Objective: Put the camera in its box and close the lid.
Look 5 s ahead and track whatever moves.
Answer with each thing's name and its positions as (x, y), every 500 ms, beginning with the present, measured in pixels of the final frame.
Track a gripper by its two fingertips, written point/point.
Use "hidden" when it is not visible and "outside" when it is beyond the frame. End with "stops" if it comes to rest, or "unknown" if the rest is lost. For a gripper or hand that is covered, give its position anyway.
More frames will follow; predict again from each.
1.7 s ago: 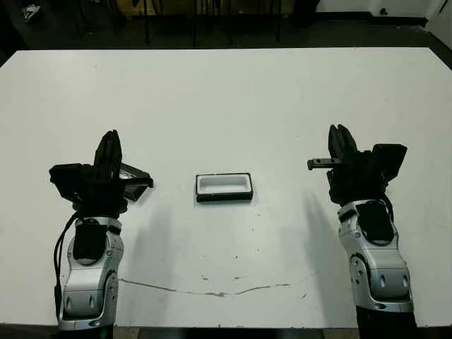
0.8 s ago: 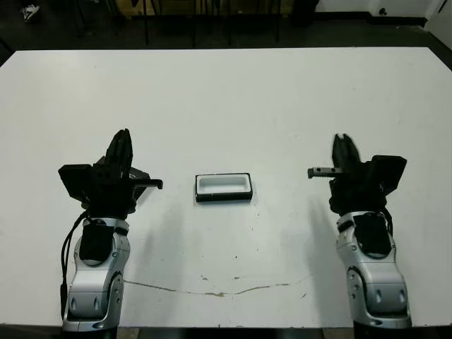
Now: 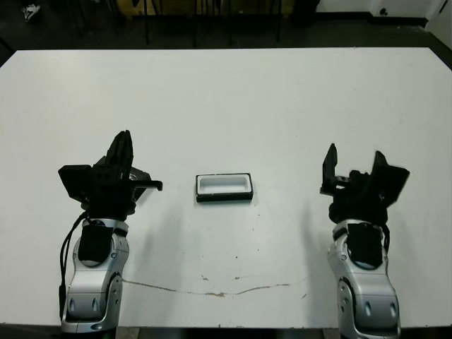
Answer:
left gripper: (123, 131)/(128, 130) (124, 133)/(128, 132) (124, 135)/(129, 134) (125, 138)/(130, 137) (125, 140)/(130, 140) (125, 142)/(130, 141) (126, 141)/(131, 141) (127, 138)/(132, 137) (128, 136)/(133, 136) (128, 139)/(133, 138) (129, 141)/(133, 140)
right gripper: (333, 143)/(377, 150) (338, 151)/(390, 165) (344, 159)/(403, 179) (346, 163)/(403, 186) (347, 164)/(401, 189) (346, 163)/(400, 190) (350, 165)/(393, 188) (362, 171)/(380, 181) (366, 177)/(373, 181) (352, 177)/(359, 179) (351, 153)/(359, 152)

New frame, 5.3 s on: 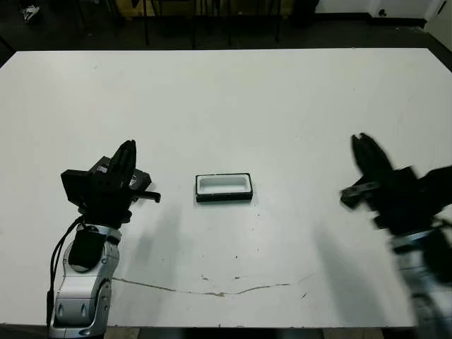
black rectangular camera: (360, 189) (360, 189) (360, 189) (360, 189) (356, 187) (344, 183) (333, 183) stops
right gripper: (354, 136)/(362, 133) (428, 132)/(435, 126) (393, 184)/(397, 179) (386, 205)/(390, 201) (371, 188)/(374, 183) (346, 174)/(349, 170) (323, 168)/(326, 164) (351, 135)/(356, 130) (376, 107)/(386, 99) (330, 157)/(351, 136) (327, 177)/(355, 147)

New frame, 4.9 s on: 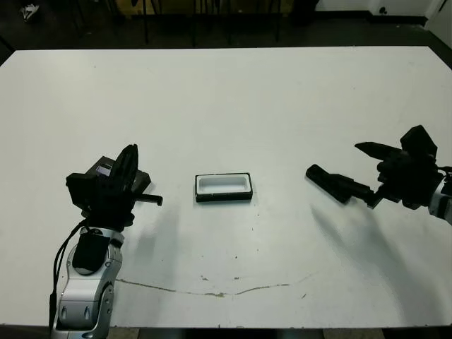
black rectangular camera: (330, 184) (330, 184) (330, 184) (330, 184) (323, 190) (326, 195) (284, 173) (242, 151) (232, 156) (230, 168) (227, 179)
right gripper: (328, 176)/(355, 145) (325, 183)/(355, 154) (322, 190)/(355, 163) (317, 193)/(351, 171) (311, 201)/(324, 182) (316, 203)/(324, 188) (277, 182)/(281, 165) (238, 160)/(239, 143) (229, 165)/(229, 147) (227, 177)/(227, 159) (225, 189)/(225, 170)

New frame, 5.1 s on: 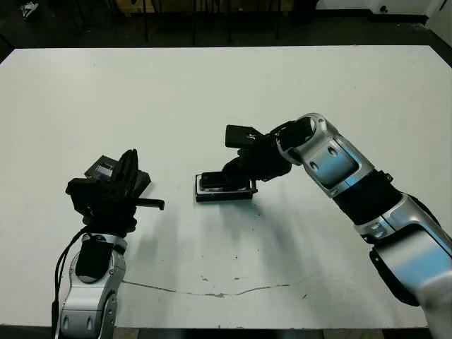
black rectangular camera: (225, 180) (224, 180) (224, 179) (224, 173) (225, 170) (225, 173) (223, 177) (224, 180) (225, 184) (226, 204) (226, 209)
right gripper: (223, 189)/(222, 171) (222, 189)/(222, 171) (222, 188)/(221, 170) (222, 182)/(221, 164) (223, 180)/(222, 161) (223, 183)/(222, 164) (221, 188)/(221, 169) (222, 190)/(221, 171) (225, 195)/(223, 174) (229, 203)/(220, 174) (226, 193)/(223, 151)

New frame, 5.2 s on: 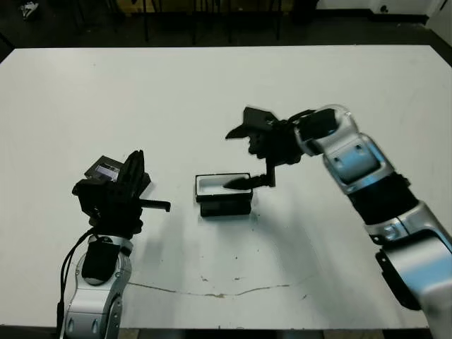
right gripper: (223, 186)/(225, 138) (246, 194)/(249, 155) (269, 201)/(273, 171) (276, 205)/(279, 179) (273, 207)/(273, 181) (270, 210)/(266, 183) (264, 208)/(262, 196) (257, 210)/(255, 201) (255, 220)/(252, 200) (256, 230)/(251, 199) (254, 229)/(250, 199)

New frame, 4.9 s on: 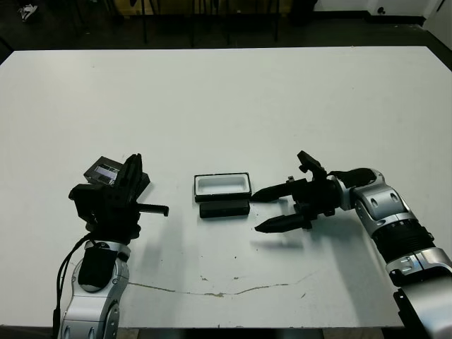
black rectangular camera: (225, 209) (224, 209) (222, 209) (225, 209) (224, 212) (222, 215) (238, 200) (261, 157) (251, 151) (245, 153) (240, 157)
right gripper: (254, 228)/(250, 199) (254, 233)/(249, 198) (251, 230)/(247, 198) (251, 244)/(244, 202) (240, 235)/(238, 206) (230, 225)/(232, 210) (245, 210)/(248, 196) (270, 168)/(276, 150) (259, 161)/(261, 144) (253, 156)/(255, 148) (249, 152)/(251, 155)

